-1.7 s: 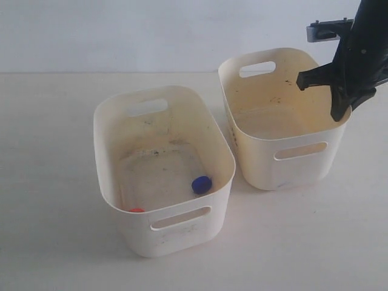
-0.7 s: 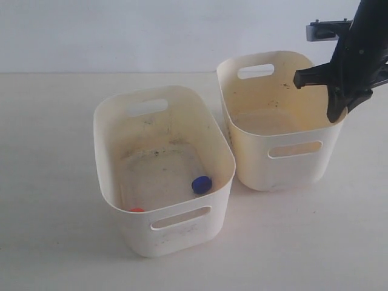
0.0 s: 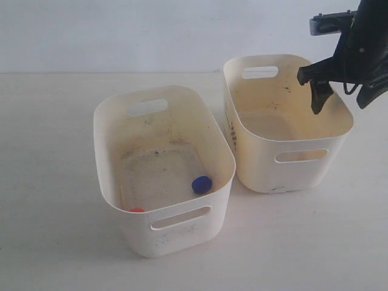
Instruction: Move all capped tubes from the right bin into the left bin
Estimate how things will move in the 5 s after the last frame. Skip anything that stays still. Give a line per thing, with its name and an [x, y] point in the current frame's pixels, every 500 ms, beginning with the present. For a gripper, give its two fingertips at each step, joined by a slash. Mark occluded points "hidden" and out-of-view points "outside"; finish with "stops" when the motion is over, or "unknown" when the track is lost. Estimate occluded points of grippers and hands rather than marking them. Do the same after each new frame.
robot's right gripper: [315, 108]/[358, 103] [307, 56]/[350, 51] [282, 55]/[321, 56] [249, 73]/[284, 80] [247, 84]/[287, 92] [249, 81]/[289, 96] [251, 101]/[293, 116] [262, 114]/[305, 127] [275, 131]/[319, 142] [272, 133]/[303, 141] [262, 117]/[305, 125]

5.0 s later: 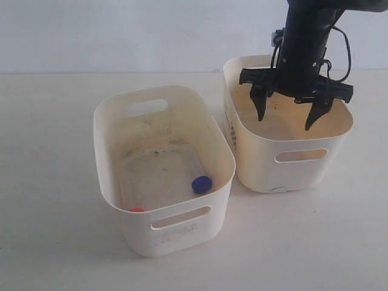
robot's right gripper: [262, 117]/[305, 125] [263, 129]/[302, 135] [260, 118]/[299, 123] [242, 91]/[269, 98] [257, 123]/[294, 130] [249, 127]/[286, 134] [256, 128]/[297, 133] [250, 127]/[302, 134] [255, 145]/[307, 152] [259, 159]/[311, 164] [267, 168]/[285, 170]

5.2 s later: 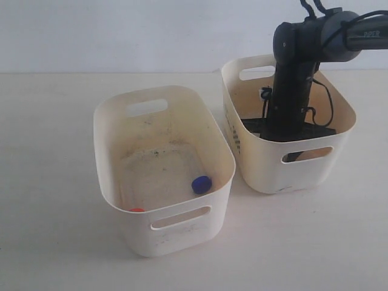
clear tube with blue cap: hidden hidden hidden [201, 113] [152, 182] [148, 184] stops
robot's right gripper: [267, 167]/[285, 169] [269, 124]/[288, 127] [279, 56]/[300, 60] [178, 80]/[200, 83] [164, 126]/[168, 126] [167, 70]/[170, 70] [158, 60]/[162, 60] [283, 105]/[286, 105] outside outside outside

